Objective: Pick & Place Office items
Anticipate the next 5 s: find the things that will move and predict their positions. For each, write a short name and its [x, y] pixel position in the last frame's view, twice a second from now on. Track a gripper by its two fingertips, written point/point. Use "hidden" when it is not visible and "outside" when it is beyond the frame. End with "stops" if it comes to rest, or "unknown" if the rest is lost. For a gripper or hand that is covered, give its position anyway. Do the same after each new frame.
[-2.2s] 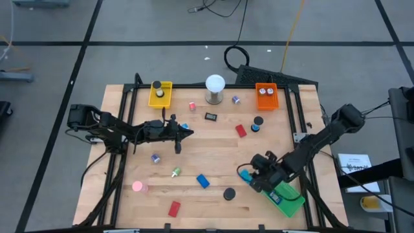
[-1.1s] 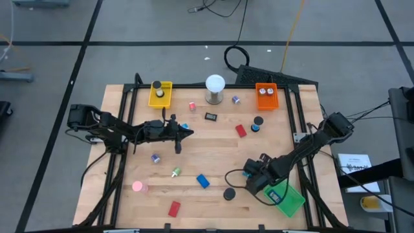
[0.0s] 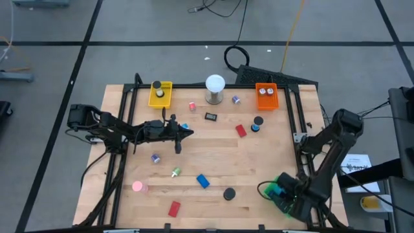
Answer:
green basket: [285, 197] [284, 197] [281, 199] [279, 199] [279, 199] [280, 198] [275, 198] [275, 200] [278, 198] stops
robot's right gripper: [282, 193]/[286, 188] [281, 191]/[286, 186] [275, 196]/[280, 191] [277, 195]/[283, 186] [280, 183]/[285, 175] [276, 185]/[278, 180] [276, 183]/[277, 183] [282, 189]/[282, 189] [286, 182]/[287, 182] [281, 186]/[286, 184] [278, 180]/[284, 176]

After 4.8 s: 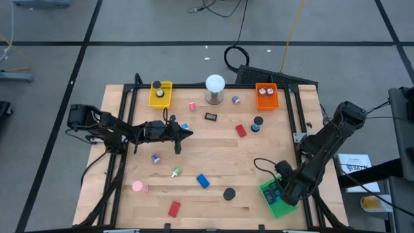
small blue and white bottle: [184, 127] [184, 127] [184, 127] [184, 127] hidden hidden hidden hidden [206, 148] [205, 150] [204, 154]
robot's left gripper: [193, 133]/[193, 133] [194, 132]/[194, 133] [195, 135]/[195, 136] [195, 137]/[195, 137] [192, 132]/[192, 137] [186, 121]/[185, 133] [185, 125]/[183, 135] [190, 133]/[190, 138] [206, 144]/[205, 149] [205, 152]/[203, 157] [205, 153]/[203, 158]
robot's right gripper: [279, 185]/[285, 182] [268, 162]/[271, 157] [238, 154]/[238, 154] [232, 125]/[232, 125] [232, 124]/[232, 124] [232, 124]/[232, 124] [232, 124]/[232, 124] [232, 125]/[232, 124] [231, 131]/[231, 129] [215, 154]/[213, 144] [206, 159]/[202, 150]

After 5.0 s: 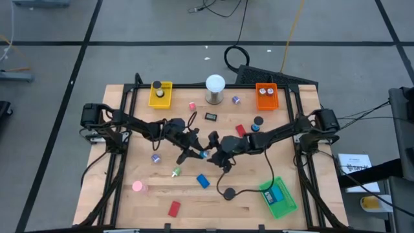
small blue and white bottle: [204, 154] [210, 153] [214, 153] hidden hidden hidden hidden hidden [268, 99] hidden hidden
robot's left gripper: [205, 153]/[203, 158] [205, 154]/[203, 159] [205, 143]/[203, 154] [207, 140]/[207, 143] stops
robot's right gripper: [206, 159]/[202, 150] [203, 159]/[201, 154] [220, 148]/[220, 142] [256, 107]/[260, 103] [266, 98]/[270, 96] [264, 100]/[269, 98] [265, 101]/[270, 100] [263, 100]/[270, 98] [266, 94]/[272, 92] [266, 101]/[267, 100] [266, 102]/[266, 102]

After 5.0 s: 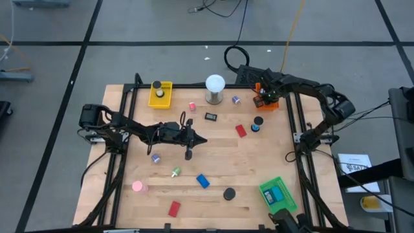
robot's left gripper: [207, 140]/[207, 141] [207, 140]/[207, 141] [207, 141]/[207, 142] [207, 141]/[207, 141] [207, 141]/[207, 142] [209, 141]/[209, 141] [199, 145]/[199, 145] [175, 143]/[176, 146] [157, 125]/[163, 132] [176, 137]/[178, 142] [186, 157]/[186, 158]
robot's right gripper: [266, 102]/[266, 102] [268, 99]/[268, 99] [267, 97]/[267, 97] [266, 96]/[266, 96] [267, 93]/[268, 93] [259, 92]/[259, 92] [254, 103]/[254, 103] [248, 110]/[248, 110] stops

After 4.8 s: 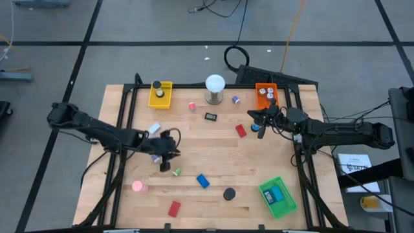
blue block: [202, 181] [202, 181] [202, 181] [204, 182] [213, 170] [229, 159] [233, 159] stops
robot's left gripper: [181, 153]/[181, 155] [196, 162]/[195, 168] [205, 169]/[201, 181] [205, 174]/[201, 185] [213, 164]/[212, 171] [227, 155]/[228, 161] [230, 155]/[230, 163] [220, 152]/[220, 159] [201, 144]/[201, 145] [195, 141]/[195, 143] [195, 142]/[195, 143]
robot's right gripper: [248, 111]/[248, 111] [248, 111]/[248, 111] [248, 112]/[248, 111] [248, 112]/[248, 111] [247, 112]/[248, 111] [247, 112]/[248, 111] [247, 112]/[248, 112] [248, 111]/[248, 111] [243, 115]/[243, 115] [231, 129]/[231, 129] [233, 149]/[235, 143]

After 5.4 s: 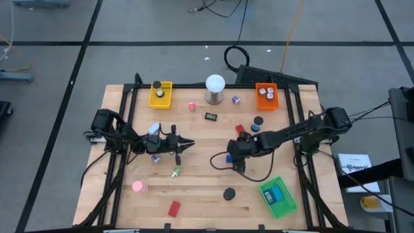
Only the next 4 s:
blue block: [233, 159] hidden hidden hidden [272, 189] [270, 191] stops
robot's right gripper: [231, 160]/[234, 149] [229, 165]/[231, 154] [233, 160]/[234, 155] [258, 169]/[262, 164] [273, 192]/[277, 188] [269, 194]/[274, 190] stops

